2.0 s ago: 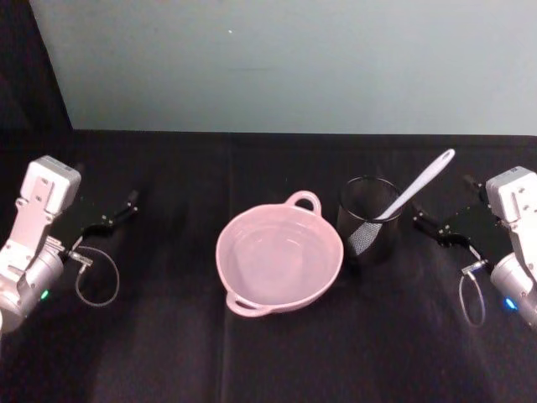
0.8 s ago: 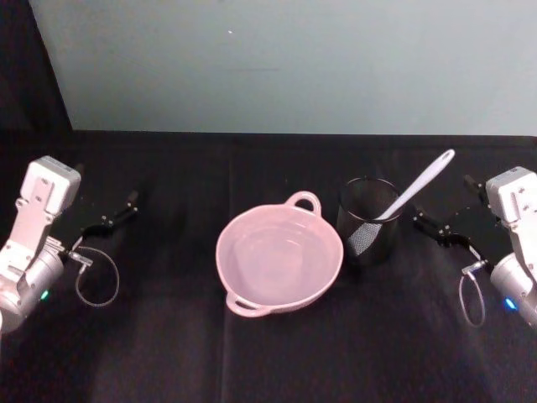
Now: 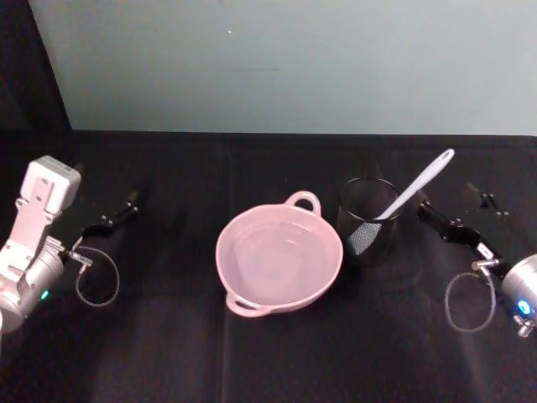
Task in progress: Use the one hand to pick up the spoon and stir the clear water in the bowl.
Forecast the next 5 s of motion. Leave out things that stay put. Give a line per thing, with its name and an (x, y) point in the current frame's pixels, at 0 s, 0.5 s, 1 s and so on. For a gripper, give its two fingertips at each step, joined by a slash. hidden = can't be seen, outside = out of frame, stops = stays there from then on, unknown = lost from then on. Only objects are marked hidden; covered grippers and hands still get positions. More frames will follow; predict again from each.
white silicone spoon: (399, 204) (399, 204) (399, 204) (399, 204) (402, 193) (397, 169) (389, 152) (393, 143) (384, 145) (338, 155) (296, 199)
robot's right gripper: (416, 197)/(463, 189) (406, 156)/(445, 168) (411, 144)/(443, 158) (425, 143)/(441, 150) (432, 140)/(437, 142) (401, 101)/(407, 100) (383, 82)/(389, 79) (385, 76)/(391, 73) (386, 76)/(392, 73) (335, 81)/(340, 77) (270, 147)/(274, 142)

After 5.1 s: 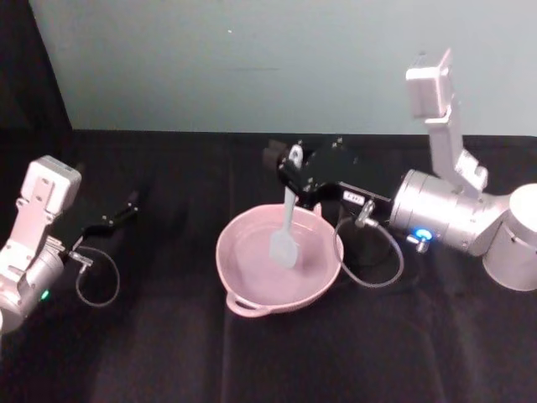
white silicone spoon: (288, 210) (267, 218) (271, 200) (295, 193) (284, 212) (261, 210) (293, 200) (301, 212) (277, 220) (260, 220) (270, 224)
robot's right gripper: (264, 158)/(268, 153) (242, 166)/(246, 161) (251, 144)/(256, 140) (284, 137)/(289, 133) (260, 165)/(264, 160) (242, 157)/(247, 152) (282, 142)/(287, 138) (288, 155)/(293, 151) (248, 176)/(253, 171) (241, 157)/(246, 153) (279, 142)/(284, 138)

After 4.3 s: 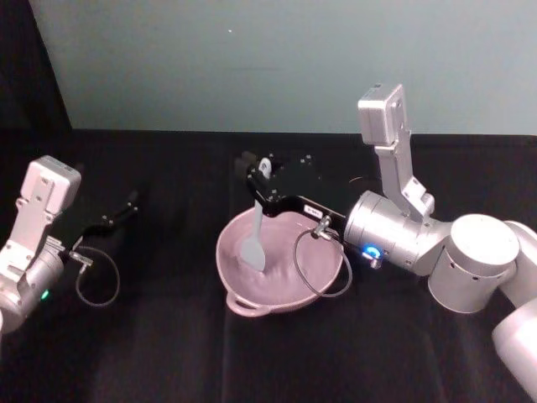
white silicone spoon: (257, 218) (266, 222) (275, 226) (274, 231) (259, 215) (293, 190) (305, 200) (272, 229) (260, 216) (291, 204) (295, 219)
robot's right gripper: (237, 166)/(242, 162) (264, 144)/(269, 140) (284, 155)/(289, 150) (249, 182)/(254, 177) (233, 159)/(238, 155) (278, 134)/(283, 131) (288, 144)/(294, 140) (251, 177)/(256, 173) (230, 165)/(235, 160) (275, 145)/(280, 141) (284, 160)/(289, 156)

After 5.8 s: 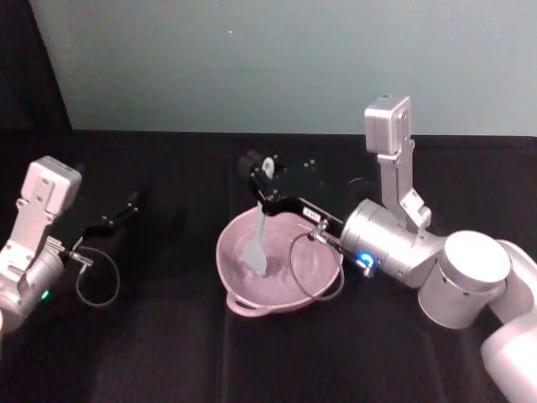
white silicone spoon: (260, 220) (280, 217) (299, 214) (274, 221) (285, 208) (309, 190) (291, 214) (289, 204) (296, 172) (358, 121) (367, 142)
robot's right gripper: (240, 164)/(245, 160) (281, 140)/(286, 137) (291, 150)/(297, 146) (251, 169)/(257, 165) (251, 148)/(256, 144) (294, 131)/(300, 128) (284, 155)/(289, 151) (259, 164)/(264, 160) (281, 106)/(287, 102) (343, 53)/(349, 49) (378, 74)/(384, 70)

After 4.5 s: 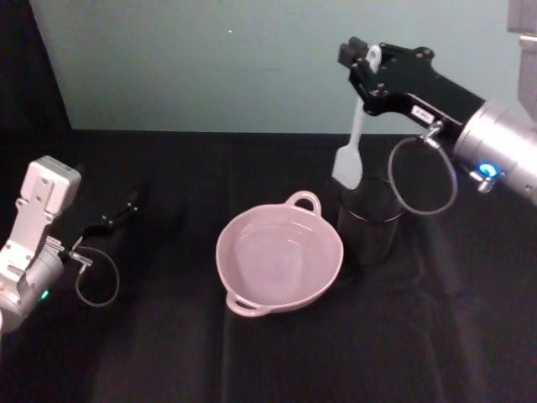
white silicone spoon: (358, 121) (367, 142) (375, 163) (383, 185) (387, 191) (390, 198) stops
robot's right gripper: (343, 53)/(349, 49) (378, 74)/(384, 70) (379, 105)/(384, 103) (394, 119)/(399, 119) (402, 127)/(406, 127) (407, 135)/(411, 136) (406, 134)/(423, 139) (408, 136)/(437, 145) (432, 144)/(465, 152) (454, 179)/(494, 180) (458, 201)/(503, 196)

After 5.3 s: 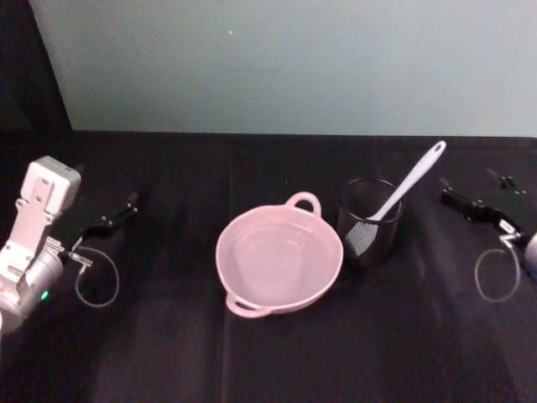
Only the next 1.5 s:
robot's right gripper: (440, 184)/(485, 174) (416, 190)/(460, 173) (414, 202)/(457, 185) (414, 202)/(457, 185)

